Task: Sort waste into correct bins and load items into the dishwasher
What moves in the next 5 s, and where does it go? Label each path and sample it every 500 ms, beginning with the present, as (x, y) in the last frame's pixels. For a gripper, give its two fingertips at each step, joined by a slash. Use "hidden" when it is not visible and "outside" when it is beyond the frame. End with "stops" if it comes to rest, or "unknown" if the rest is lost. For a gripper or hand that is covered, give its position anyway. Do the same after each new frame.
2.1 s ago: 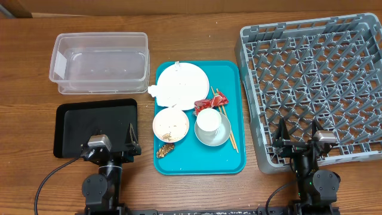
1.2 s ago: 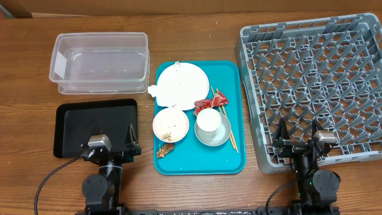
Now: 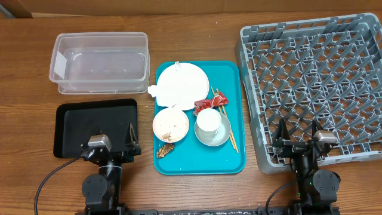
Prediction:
white cup: (209, 122) (209, 122) (209, 122) (209, 122) (209, 122) (209, 122) (209, 122) (209, 124) (212, 115) (224, 90) (239, 87)
robot's left gripper: (100, 128)/(130, 124) (100, 128)/(130, 124) (103, 130)/(131, 125) (102, 128)/(131, 123) (110, 116)/(140, 108) (118, 109)/(147, 102) (166, 98)/(189, 101) (195, 118)/(205, 121) (199, 118)/(199, 118) (212, 79)/(213, 79) (228, 88)/(228, 88)
robot's right gripper: (279, 122)/(312, 122) (277, 122)/(310, 122) (274, 125)/(306, 124) (280, 127)/(313, 129) (280, 124)/(313, 129) (278, 121)/(312, 126) (278, 121)/(312, 126) (278, 121)/(312, 126) (280, 122)/(314, 128) (269, 94)/(295, 96) (250, 110)/(259, 98)

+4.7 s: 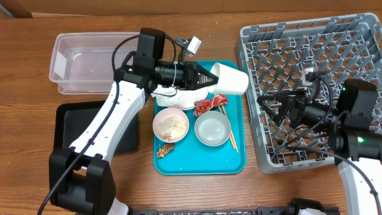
white cup: (229, 79) (244, 90) (253, 97) (252, 100) (260, 101) (313, 98) (364, 105) (377, 116) (375, 127) stops
robot's left gripper: (218, 80)/(218, 80) (233, 91)/(233, 91) (243, 96)/(243, 96) (244, 98)/(244, 98) (215, 104)/(235, 100) (148, 105)/(176, 100) (137, 106)/(167, 101) stops
robot's right gripper: (253, 103)/(270, 95) (250, 111)/(258, 98) (251, 110)/(256, 98) (253, 109)/(255, 99) (254, 111)/(264, 109) (325, 94)/(344, 105) (379, 100)/outside outside (376, 98)/outside (319, 75)/(340, 94) (233, 104)/(260, 102)

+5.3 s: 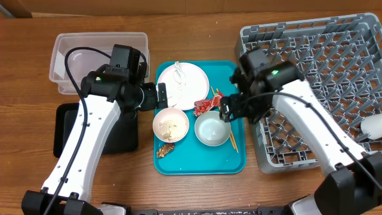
pale grey bowl: (213, 128) (213, 128) (212, 132) (211, 134) (215, 115) (252, 92) (313, 65) (365, 45) hidden hidden hidden
red foil wrapper: (211, 104) (211, 104) (210, 106) (210, 110) (210, 113) stops
robot's right gripper: (221, 121)/(246, 117) (218, 136)/(235, 133) (226, 138)/(230, 138) (230, 141)/(230, 141) (233, 117)/(233, 117) (273, 99)/(273, 99) (336, 77)/(336, 77) outside outside outside outside

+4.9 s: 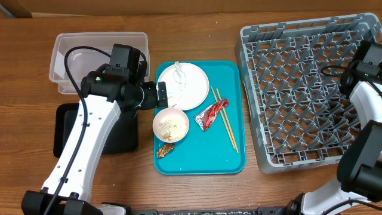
pale grey bowl: hidden hidden hidden (369, 78) hidden (358, 81) stops
red foil wrapper: (210, 114) (210, 114) (210, 114) (210, 114) (210, 114) (210, 114) (210, 114) (210, 114) (206, 96) (170, 84) (134, 72)
robot's left gripper: (137, 104)/(167, 98) (137, 103)/(167, 98) (137, 103)/(167, 98) (137, 103)/(167, 97) (137, 103)/(167, 98) (151, 93)/(181, 93) (190, 102)/(213, 111) (202, 118)/(207, 120) (199, 100)/(199, 100) (130, 61)/(130, 61) (120, 61)/(135, 58)
robot's right gripper: outside outside outside (361, 89)/(375, 93) (308, 72)/(330, 79) (269, 93)/(294, 99) (279, 99)/(308, 108) stops

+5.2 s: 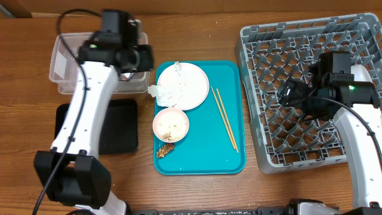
crumpled white napkin: (165, 94) (165, 95) (166, 96) (168, 81) (149, 76) (131, 71) (119, 67) stops
robot's left gripper: (140, 62)/(156, 61) (165, 85)/(182, 86) (172, 97)/(172, 97) (171, 70)/(171, 70) (114, 53)/(131, 50) (143, 51)/(164, 49) (172, 67)/(194, 69) (176, 76)/(190, 77) (179, 77)/(187, 77) (179, 85)/(179, 85) (156, 57)/(157, 57)

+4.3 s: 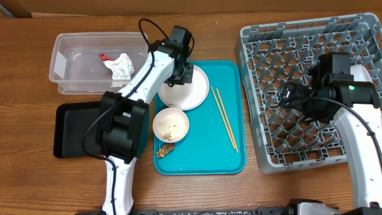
small twisted white napkin: hidden hidden (110, 70) hidden (98, 73) (98, 73) (98, 73) (98, 73) (98, 73) (98, 73) hidden
pink bowl with food scraps: (171, 125) (171, 125) (171, 125) (171, 125) (171, 125) (171, 125) (171, 125) (172, 123) (173, 114) (147, 106) (125, 107)
robot's left gripper: (182, 81)/(182, 81) (177, 67)/(177, 67) (112, 56)/(123, 54) (124, 80)/(142, 76) (142, 96)/(162, 94) (169, 109)/(194, 111) (180, 120)/(198, 123) (187, 126)/(190, 127) (188, 122)/(189, 122) (167, 102)/(167, 102) (139, 106)/(139, 106)

